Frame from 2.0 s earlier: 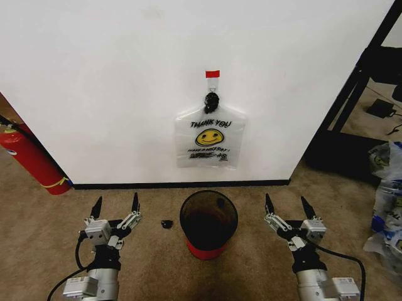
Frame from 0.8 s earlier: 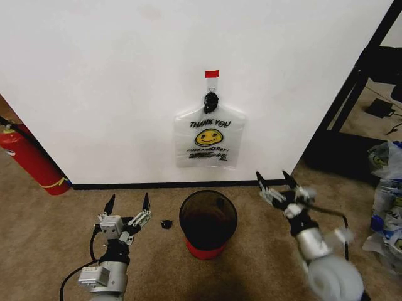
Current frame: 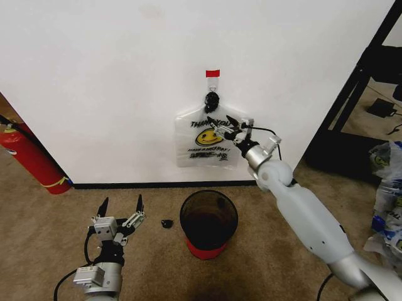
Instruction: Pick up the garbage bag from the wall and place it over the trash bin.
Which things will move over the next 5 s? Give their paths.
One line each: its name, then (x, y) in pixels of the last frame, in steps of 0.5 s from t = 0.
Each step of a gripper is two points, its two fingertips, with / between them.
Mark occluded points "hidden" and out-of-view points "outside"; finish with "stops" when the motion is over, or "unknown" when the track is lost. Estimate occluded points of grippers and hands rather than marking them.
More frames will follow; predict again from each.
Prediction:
clear smiley garbage bag with blue handles: (210, 136) (210, 136) (210, 137) (210, 136) (210, 136) (209, 136) (209, 136) (210, 136) (212, 134) (215, 135) (218, 141)
robot's left gripper: (109, 199)/(139, 196) (106, 199)/(137, 196) (105, 199)/(136, 195) (104, 199)/(135, 195) (104, 199)/(135, 195) (105, 200)/(135, 196) (106, 199)/(136, 195) (106, 199)/(136, 195) (110, 201)/(140, 197) (113, 200)/(142, 197) (120, 201)/(149, 199)
robot's right gripper: (226, 115)/(210, 116) (220, 108)/(204, 109) (215, 106)/(200, 107) (212, 110)/(196, 112) (215, 110)/(200, 111) (212, 107)/(204, 107) (211, 110)/(211, 110) (214, 114)/(213, 114) (219, 133)/(219, 133) (227, 159)/(227, 159) (231, 182)/(231, 182)

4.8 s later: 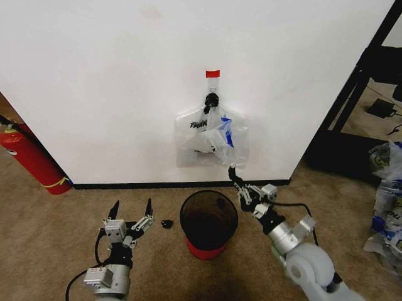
clear smiley garbage bag with blue handles: (217, 139) (219, 144) (221, 150) (221, 148) stops
robot's left gripper: (119, 202)/(148, 200) (120, 200)/(149, 198) (118, 201)/(148, 199) (119, 202)/(148, 200) (139, 184)/(167, 185) (187, 152)/(210, 148) (203, 148)/(224, 145) (212, 151)/(225, 150) (220, 150)/(222, 150) (217, 148)/(217, 148) (211, 154)/(211, 154)
robot's right gripper: (232, 174)/(232, 174) (232, 192)/(232, 192) (231, 209)/(231, 209) (228, 214)/(228, 214) (239, 183)/(239, 183) (239, 182)/(239, 182) (244, 181)/(244, 181) (246, 182)/(246, 182) (247, 181)/(247, 181) (255, 180)/(247, 182) (267, 151)/(246, 164)

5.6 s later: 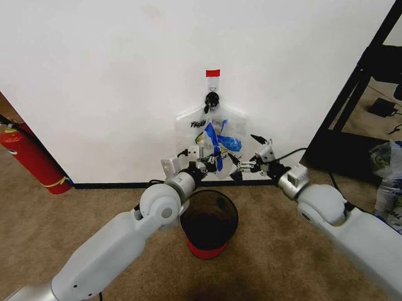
clear smiley garbage bag with blue handles: (221, 145) (221, 146) (220, 149) (218, 158) (216, 166) (214, 172) (212, 175) (210, 178) (206, 188) (208, 195) (213, 200)
robot's left gripper: (219, 153)/(220, 153) (221, 154)/(221, 154) (219, 156)/(219, 156) (214, 159)/(214, 159) (200, 172)/(200, 172) (198, 162)/(198, 162) (198, 160)/(198, 160) (194, 174)/(194, 174) (190, 188)/(190, 188) (193, 208)/(193, 208) (201, 214)/(201, 214)
robot's right gripper: (251, 136)/(231, 153) (238, 131)/(226, 147) (233, 139)/(230, 144) (240, 148)/(240, 148) (233, 164)/(233, 164) (240, 144)/(240, 144) (240, 136)/(240, 136) (233, 148)/(233, 148) (218, 173)/(218, 173) (229, 194)/(229, 194) (232, 200)/(231, 200)

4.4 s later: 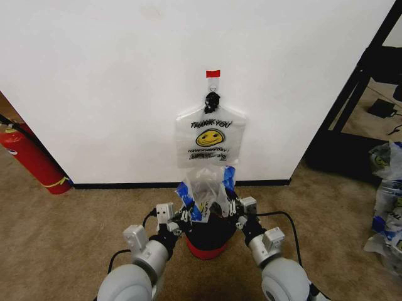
clear smiley garbage bag with blue handles: (207, 194) (212, 199) (211, 205) (216, 216) (219, 223) (220, 227) (219, 230) (217, 230) (215, 228) stops
robot's left gripper: (193, 204)/(193, 204) (200, 216)/(201, 216) (190, 217)/(190, 217) (192, 233)/(192, 233) (186, 236)/(186, 236) (185, 243)/(185, 243) (185, 248)/(185, 248) (183, 249)/(184, 249) (182, 250)/(183, 250) (182, 248)/(182, 248) (185, 248)/(189, 248)
robot's right gripper: (227, 189)/(227, 189) (231, 199)/(231, 199) (234, 207)/(234, 207) (244, 219)/(244, 219) (254, 223)/(254, 223) (257, 226)/(257, 226) (255, 229)/(255, 229) (257, 230)/(256, 230) (253, 228)/(253, 228) (250, 224)/(250, 224) (249, 222)/(249, 222)

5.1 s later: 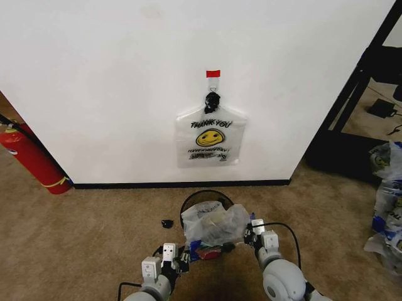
clear smiley garbage bag with blue handles: (215, 227) (215, 229) (216, 229) (217, 231) (217, 231) (217, 231) (219, 231) (219, 227) (217, 216) (213, 210) (210, 209)
red and black trash bin: (209, 224) (209, 224) (209, 224) (209, 224) (209, 224) (209, 224) (209, 224) (209, 222) (204, 216) (201, 213) (199, 214)
robot's left gripper: (185, 248)/(191, 248) (180, 251)/(200, 254) (178, 246)/(204, 250) (173, 215)/(199, 220) (184, 184)/(206, 191) (189, 184)/(206, 194) (193, 193)/(202, 198) (199, 199)/(200, 199) (190, 201)/(191, 201) (165, 198)/(165, 198) (169, 210)/(170, 210)
robot's right gripper: (249, 223)/(248, 223) (259, 225)/(245, 228) (266, 224)/(242, 229) (266, 219)/(241, 228) (292, 211)/(263, 216) (307, 196)/(275, 198) (308, 194)/(276, 196) (308, 196)/(276, 197) (307, 197)/(275, 197) (301, 197)/(270, 198) (295, 208)/(264, 209)

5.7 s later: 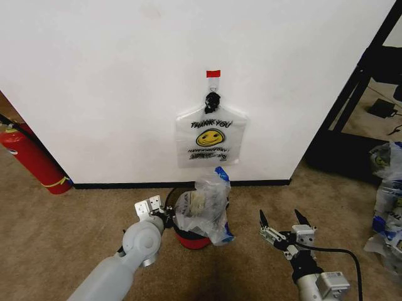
red and black trash bin: (196, 214) (200, 217) (202, 218) stops
robot's left gripper: (172, 208)/(173, 208) (176, 211)/(177, 211) (172, 213)/(179, 211) (163, 196)/(183, 194) (197, 190)/(221, 202) (221, 195)/(242, 209) (226, 198)/(244, 210) (227, 204)/(232, 208) (229, 201)/(229, 201) stops
robot's right gripper: (294, 210)/(264, 211) (295, 211)/(264, 212) (294, 211)/(264, 212) (298, 208)/(268, 207) (343, 193)/(313, 183) (346, 196)/(317, 185) (343, 196)/(315, 186) (340, 193)/(312, 183) (326, 192)/(299, 184) (268, 194)/(245, 201) (262, 195)/(241, 203)

